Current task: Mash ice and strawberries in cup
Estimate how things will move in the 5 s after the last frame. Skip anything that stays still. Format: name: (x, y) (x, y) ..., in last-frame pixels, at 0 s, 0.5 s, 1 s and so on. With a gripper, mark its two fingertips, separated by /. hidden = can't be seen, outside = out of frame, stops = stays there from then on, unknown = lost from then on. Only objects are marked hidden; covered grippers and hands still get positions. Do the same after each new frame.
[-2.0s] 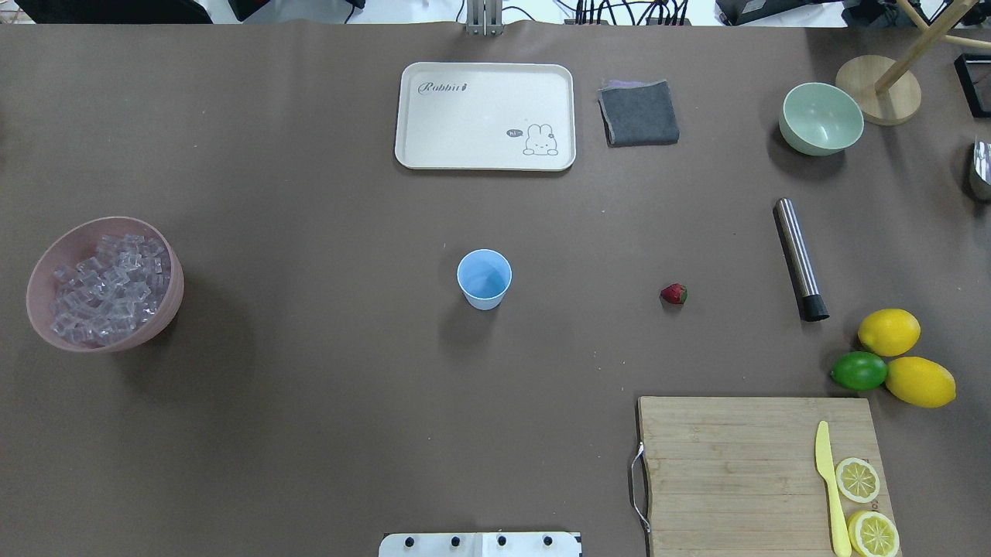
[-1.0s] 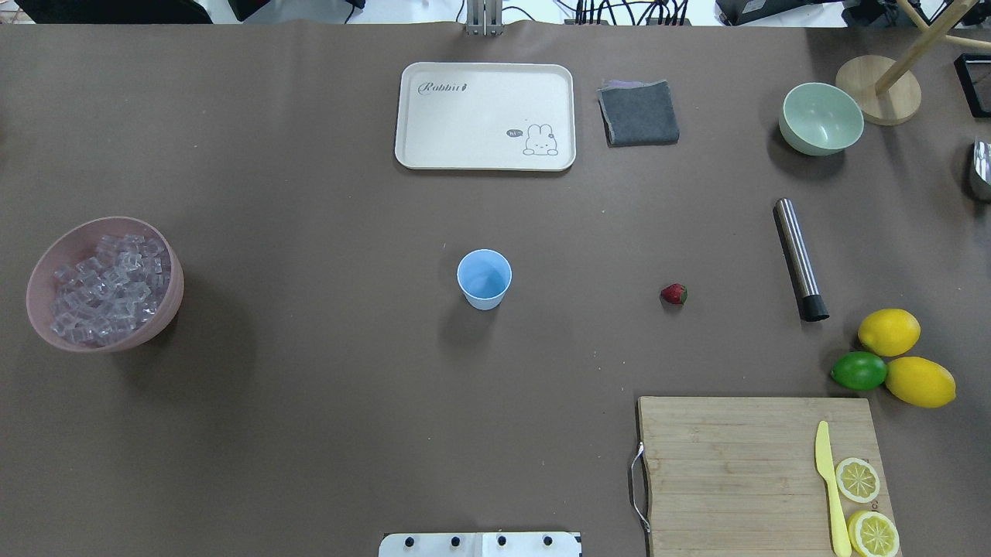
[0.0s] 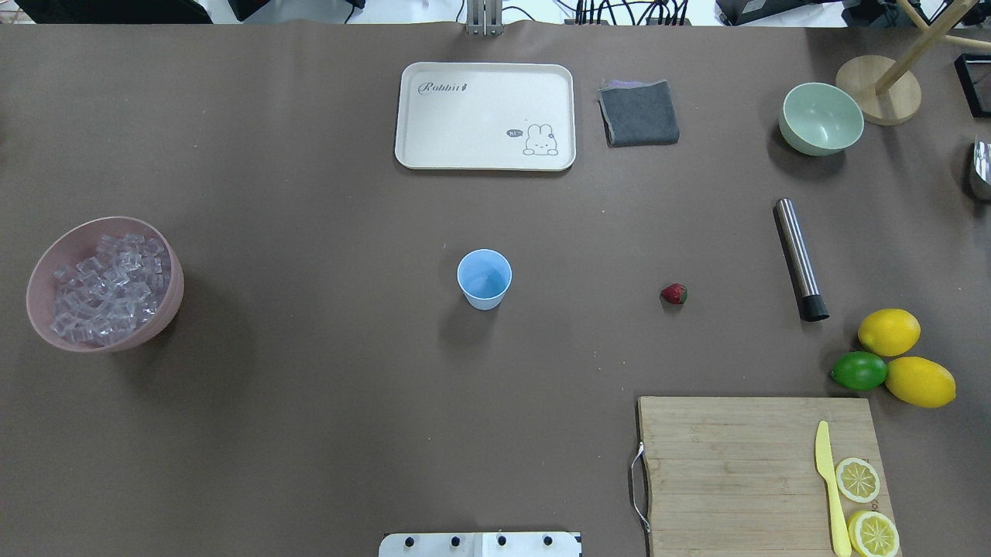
clear ice cube: (122, 320) (122, 320) (122, 320) (122, 320) (122, 320) (123, 321) (124, 323) (120, 314) (112, 301) (96, 249) (172, 196)
robot's left gripper: outside outside/(1, 101) (28, 173)/(72, 202) (58, 241)/(94, 276) (84, 265)/(117, 302) (96, 284)/(127, 322) (99, 295)/(128, 331) (114, 308)/(124, 320) (98, 287)/(105, 298) (91, 244)/(97, 254) (165, 186)/(172, 196)

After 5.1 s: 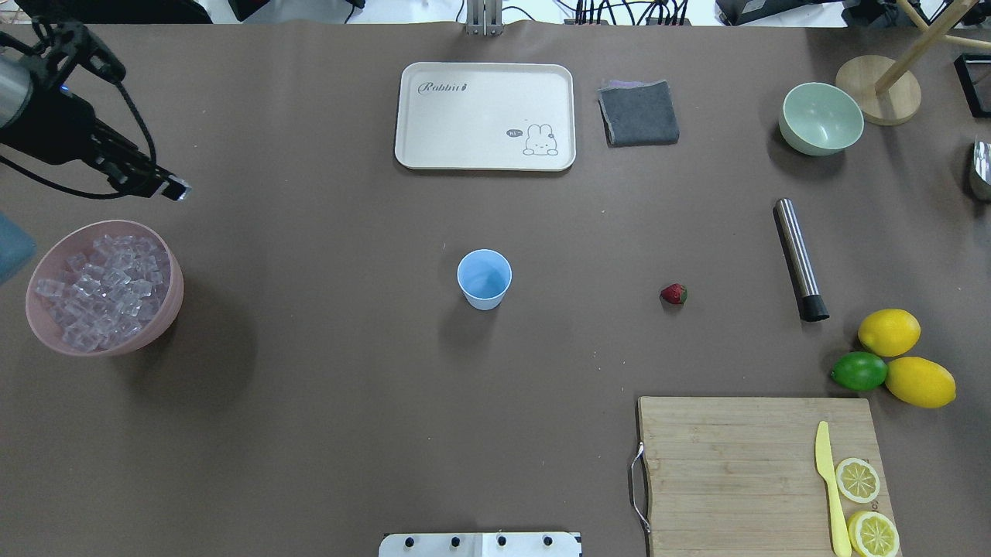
clear ice cube: (180, 190) (313, 214) (415, 251) (466, 269) (486, 280) stops
robot's left gripper: (178, 186)/(185, 195) (310, 207)/(318, 215) (405, 243)/(415, 252) (458, 258)/(468, 267) (477, 268)/(486, 276) (482, 275)/(493, 285) (465, 254)/(499, 287) (379, 196)/(412, 227) (257, 157)/(280, 191) (157, 166)/(171, 207) (94, 198)/(105, 242)

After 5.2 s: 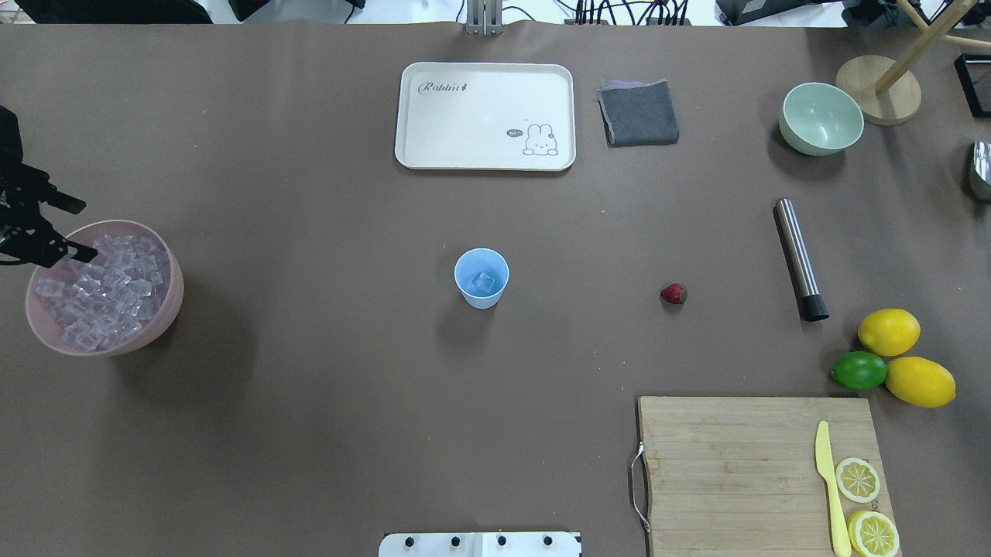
robot's left gripper: (82, 212)/(93, 257) (96, 243)/(104, 288) (120, 255)/(127, 297) (137, 262)/(143, 302) (141, 276)/(144, 295) (132, 277)/(133, 277) (120, 263)/(123, 285) (108, 254)/(116, 297) (115, 254)/(124, 297) stops

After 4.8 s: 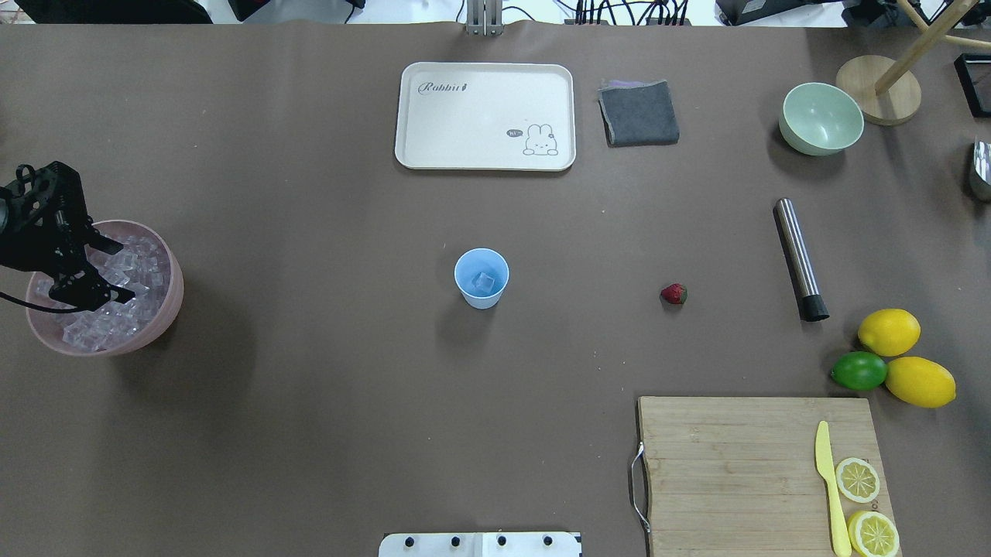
robot's left gripper: (119, 252)/(130, 297) (109, 248)/(121, 294) (105, 245)/(119, 291) (104, 243)/(119, 290) (114, 248)/(128, 295) (119, 251)/(134, 296) (127, 262)/(136, 290) (131, 264)/(136, 279) (126, 265)/(126, 265) (128, 244)/(137, 269) (118, 227)/(137, 275)

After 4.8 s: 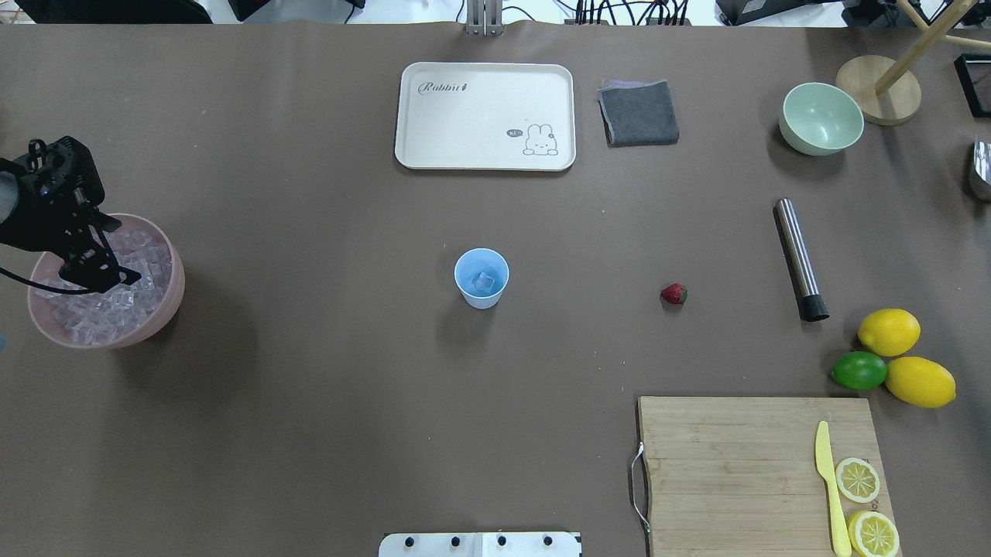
robot's left gripper: (119, 232)/(136, 277) (123, 222)/(143, 270) (125, 224)/(146, 272) (130, 233)/(149, 281) (138, 247)/(147, 269) (134, 260)/(134, 260) (126, 261)/(127, 262) (120, 252)/(129, 272) (112, 236)/(132, 284) (113, 234)/(133, 282) (107, 241)/(126, 289)

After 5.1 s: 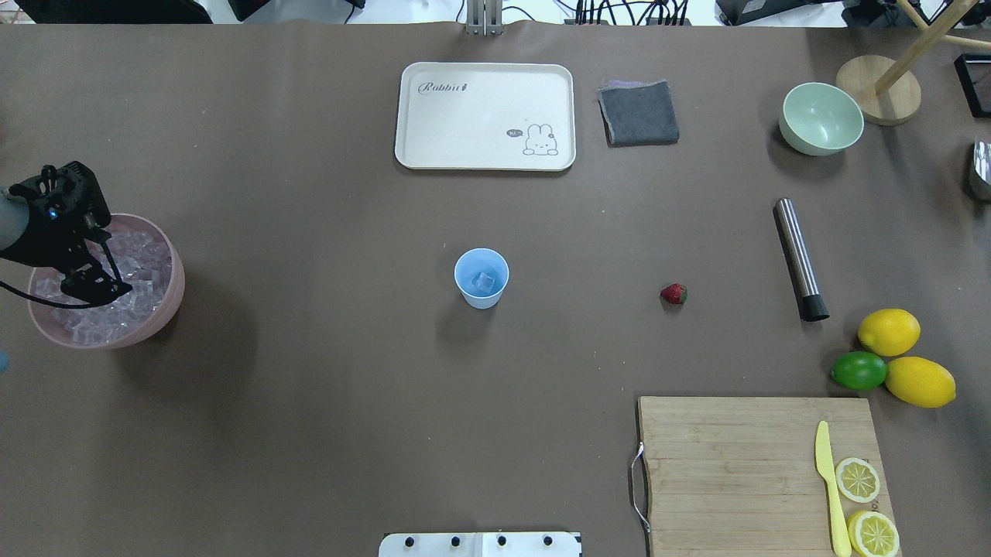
clear ice cube: (138, 286) (138, 286) (136, 285) (136, 272) (138, 246) (141, 219) (200, 178) (310, 164) (390, 191) (424, 217) (451, 244)
robot's left gripper: (106, 241)/(125, 290) (112, 249)/(130, 297) (121, 259)/(136, 308) (127, 269)/(136, 301) (122, 262)/(130, 289) (141, 213)/(150, 240) (207, 154)/(219, 180) (309, 145)/(325, 166) (387, 171)/(405, 191) (427, 196)/(444, 216) (465, 231)/(484, 252)

